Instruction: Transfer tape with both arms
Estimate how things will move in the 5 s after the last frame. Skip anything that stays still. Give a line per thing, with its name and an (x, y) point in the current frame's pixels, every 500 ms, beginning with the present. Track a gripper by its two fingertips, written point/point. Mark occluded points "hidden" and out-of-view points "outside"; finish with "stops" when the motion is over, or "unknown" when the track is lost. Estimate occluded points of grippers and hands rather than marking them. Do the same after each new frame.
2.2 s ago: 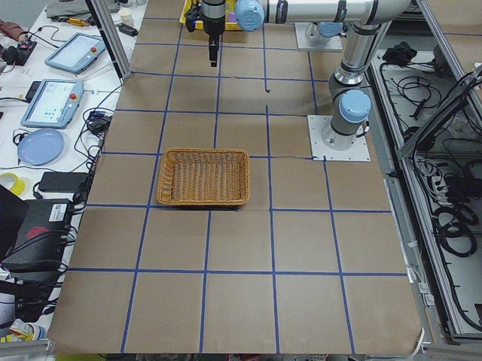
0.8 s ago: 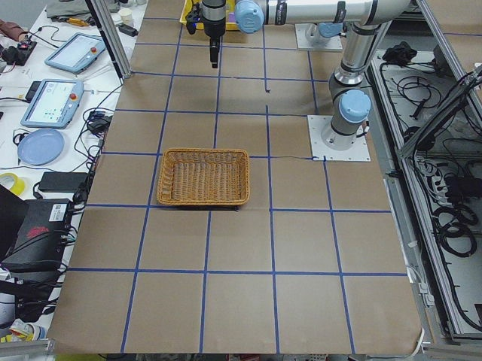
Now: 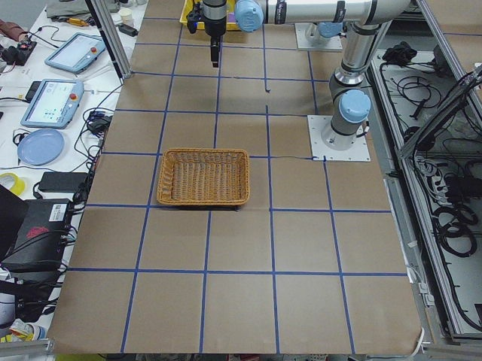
robot's right gripper: outside outside outside outside (223, 4)/outside (224, 10)/(222, 4) (222, 5)/(221, 3) outside (198, 20)/(198, 17) (192, 51)/(192, 49) (195, 68)/(195, 65)

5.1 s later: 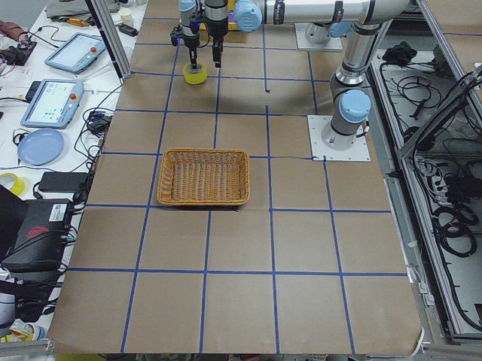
yellow tape roll: (195, 74) (195, 74) (195, 74) (195, 74) (195, 74) (195, 74) (195, 74) (195, 75) (193, 79) (190, 85) (194, 105)
robot's left gripper: (218, 68)/(220, 53) (218, 68)/(220, 53) (210, 66)/(211, 51) (203, 62)/(203, 48) (198, 69)/(199, 55) (199, 81)/(200, 67) (194, 84)/(195, 71) (196, 88)/(197, 78) (199, 85)/(199, 82) (191, 90)/(192, 87) (187, 115)/(188, 111)
robot's right gripper: (196, 69)/(196, 66) (195, 67)/(195, 60) (200, 42)/(201, 32) (220, 1)/outside outside stops

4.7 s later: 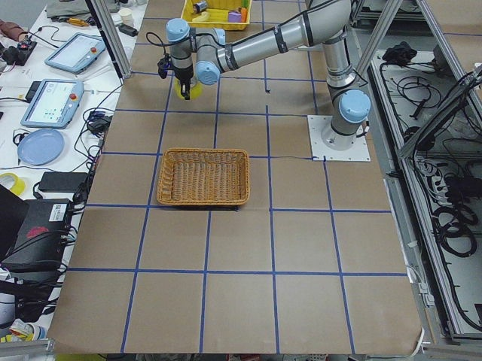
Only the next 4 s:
yellow tape roll: (188, 87) (198, 121) (208, 154) (213, 172) (212, 175) stops
robot's left gripper: (188, 99)/(188, 95) (193, 136)/(193, 131) (209, 174)/(209, 169) (212, 189)/(213, 185) (203, 193)/(205, 181) (195, 166)/(197, 147) (205, 122)/(205, 105) (221, 89)/(221, 74) (226, 69)/(227, 53)

